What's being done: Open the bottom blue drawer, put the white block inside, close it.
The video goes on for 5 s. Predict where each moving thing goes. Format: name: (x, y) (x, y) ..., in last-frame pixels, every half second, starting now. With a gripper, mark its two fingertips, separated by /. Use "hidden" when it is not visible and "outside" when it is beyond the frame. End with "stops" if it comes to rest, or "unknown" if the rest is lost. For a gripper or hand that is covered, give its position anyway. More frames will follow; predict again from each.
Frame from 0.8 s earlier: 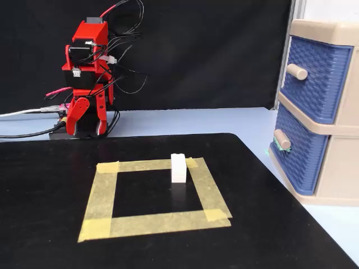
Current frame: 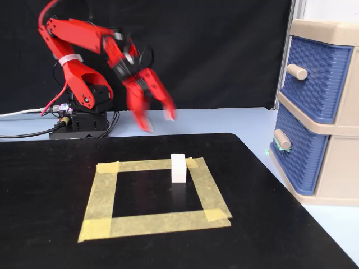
blue drawer with green-marked handle: (333, 147) (333, 147) (333, 147) (333, 147) (299, 145) (276, 144) stops
white block: (178, 168) (178, 168) (178, 168) (178, 168) (178, 168) (178, 168) (178, 168) (178, 168) (177, 168) (177, 128) (209, 94)
red robot gripper: (149, 131)/(172, 119) (215, 147)/(228, 126) (269, 159)/(275, 132) (280, 155)/(285, 133) (244, 148)/(249, 132) (201, 126)/(213, 107) (172, 133)/(198, 124) (160, 158)/(191, 157) (162, 171)/(192, 170) (164, 140)/(191, 135) (197, 108)/(221, 99)

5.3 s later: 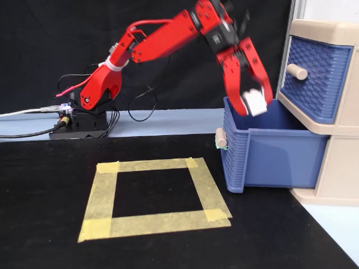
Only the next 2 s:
blue drawer with green-marked handle: (276, 144) (282, 145) (288, 145) (330, 147) (330, 147)
red robot gripper: (246, 114)/(268, 103) (223, 126)/(252, 118) (200, 137)/(236, 133) (204, 131)/(235, 122) (80, 93)/(113, 92)

